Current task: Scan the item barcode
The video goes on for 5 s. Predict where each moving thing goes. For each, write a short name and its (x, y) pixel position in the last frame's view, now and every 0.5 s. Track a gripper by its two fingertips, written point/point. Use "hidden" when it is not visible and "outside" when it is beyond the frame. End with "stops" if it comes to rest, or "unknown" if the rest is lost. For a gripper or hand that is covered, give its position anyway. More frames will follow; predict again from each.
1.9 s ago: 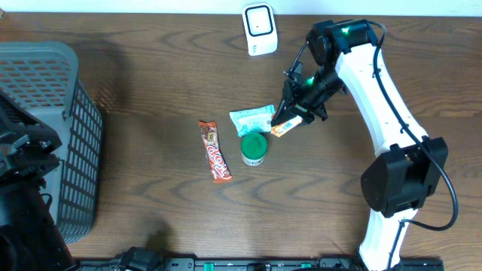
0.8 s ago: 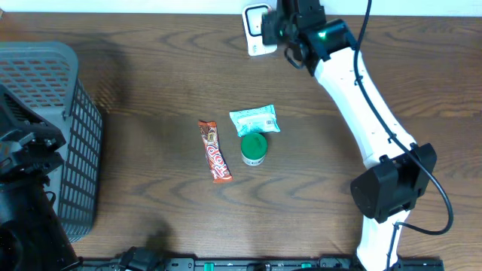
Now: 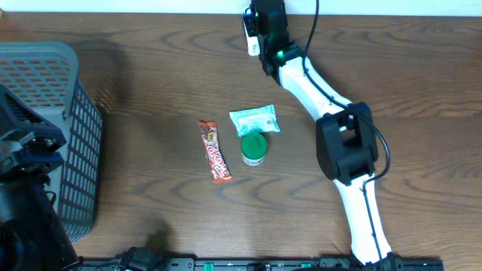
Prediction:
robot's left gripper: outside outside outside/(5, 82) outside outside outside outside outside outside outside outside
robot's right gripper: outside (255, 9)/(259, 8) (256, 17)/(259, 16) (287, 1)/outside (398, 52)/(403, 51) (473, 103)/(478, 104) outside (440, 65)/outside (269, 99)/(304, 104) (235, 137)/(272, 142) (235, 147)/(270, 151)

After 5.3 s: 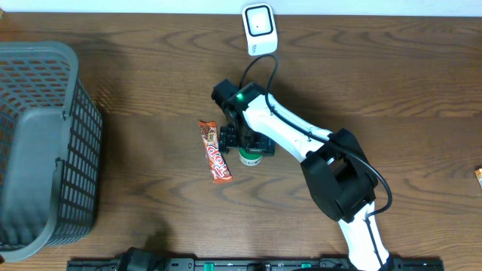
white jar with green lid: (251, 149) (254, 149) (258, 149) (258, 149) (259, 149) (260, 148) (258, 148) (256, 149) (269, 136) (288, 117) (289, 113)
robot's right gripper: (230, 152)/(263, 155) (238, 154)/(262, 156) (248, 158)/(270, 149) (245, 158)/(278, 144) (238, 152)/(271, 144) (241, 155)/(271, 149) (243, 155)/(271, 151) (245, 156)/(267, 153) (251, 130)/(274, 132) (277, 116)/(298, 126) (273, 115)/(292, 125)

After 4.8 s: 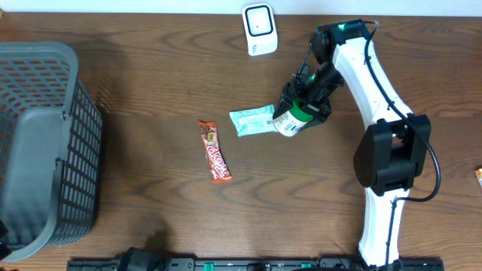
white jar with green lid: (293, 119) (283, 103) hidden hidden hidden hidden hidden hidden (426, 108) (438, 126) (448, 133)
robot's right gripper: (277, 118)/(297, 128) (266, 94)/(283, 105) (274, 14)/(296, 16) outside outside (255, 16)/(277, 14) (273, 20)/(296, 17) (405, 55)/(430, 66) (421, 94)/(440, 110) (428, 118)/(446, 137) (442, 117)/(462, 148)

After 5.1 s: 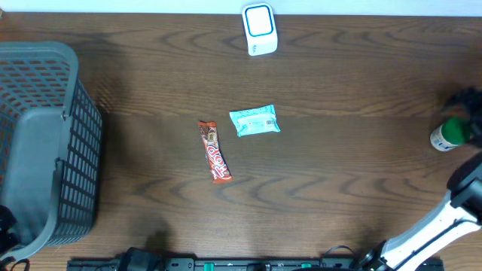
light teal packet: (255, 120) (255, 120) hidden (255, 120) (255, 120) (255, 120) (255, 118) (262, 124) (269, 129) (276, 135) (282, 139)
robot's right gripper: (453, 102)/(473, 134) (366, 44)/(411, 55) (251, 131)/(281, 108) (239, 143)/(259, 116) (238, 147)/(253, 118) (250, 138)/(256, 109) (252, 127)/(252, 127) (252, 142)/(252, 142) (264, 128)/(264, 128) (273, 128)/(273, 128) (280, 133)/(280, 133)

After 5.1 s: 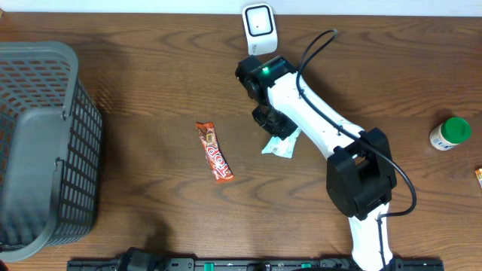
light teal packet: (283, 139) (282, 133) (282, 119) (270, 17) (242, 5) hidden (263, 8) (267, 7) (265, 5) (274, 6) (319, 25)
robot's right gripper: (281, 133)/(281, 133) (279, 127)/(279, 127) (287, 105)/(287, 105) (268, 15)/(268, 15) outside outside (269, 14)/(269, 14) (274, 9)/(274, 9) (275, 2)/(275, 2) outside (380, 45)/(380, 45)

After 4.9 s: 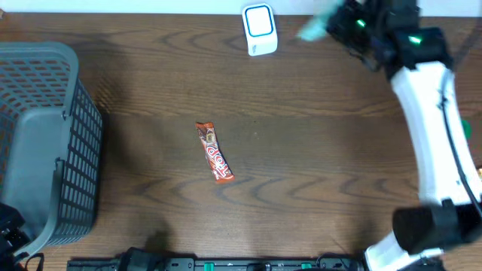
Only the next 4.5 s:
light teal packet: (319, 25) hidden (470, 145) (465, 154) stops
red candy bar: (214, 152) (214, 152) (214, 152) (214, 152) (214, 152) (214, 152) (214, 153) (213, 154) (271, 128) (291, 120)
robot's right gripper: (340, 23)/(340, 23) outside outside (471, 86)/outside (276, 120)/(306, 109) (220, 176)/(237, 165) (212, 177)/(230, 165) (221, 173)/(221, 173) (300, 140)/(300, 140) (314, 144)/(314, 144)

